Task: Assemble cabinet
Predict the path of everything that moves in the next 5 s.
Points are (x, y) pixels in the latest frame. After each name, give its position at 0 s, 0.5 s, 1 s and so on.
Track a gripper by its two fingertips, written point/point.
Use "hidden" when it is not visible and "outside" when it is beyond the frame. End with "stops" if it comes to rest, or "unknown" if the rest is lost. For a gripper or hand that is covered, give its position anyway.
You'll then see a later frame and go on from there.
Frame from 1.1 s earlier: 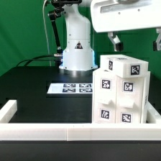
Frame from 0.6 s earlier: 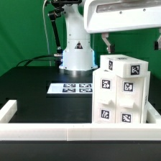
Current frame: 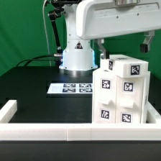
white cabinet top: (123, 65) (123, 65) (122, 65) (122, 65) (122, 65) (122, 65) (123, 65) (125, 65) (127, 64) (128, 64) (122, 65)
white cabinet body: (121, 99) (121, 99) (119, 99) (120, 99) (122, 98) (123, 98) (124, 98) (125, 97) (125, 97) (126, 96) (122, 97)
white cabinet door: (106, 99) (106, 99) (104, 99) (104, 99) (105, 98) (106, 98) (107, 98) (107, 98) (108, 97) (108, 96) (104, 98)
white cabinet door: (128, 102) (128, 102) (126, 102) (126, 102) (127, 102) (127, 103) (129, 106) (129, 106) (130, 105) (130, 105) (125, 105)
gripper: (108, 57)/(142, 52) (105, 65)/(137, 60) (109, 66)/(132, 63) (109, 65)/(133, 63) (111, 64)/(136, 64) (111, 64)/(133, 64) (114, 63)/(132, 65) (119, 62)/(129, 65) (126, 61)/(124, 65) (130, 60)/(123, 64) (131, 60)/(125, 64)

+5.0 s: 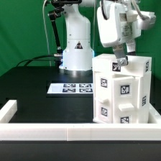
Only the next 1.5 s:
gripper: (131, 60)/(125, 64) (135, 49)/(127, 53) (129, 51)/(135, 55) (126, 51)/(150, 51)

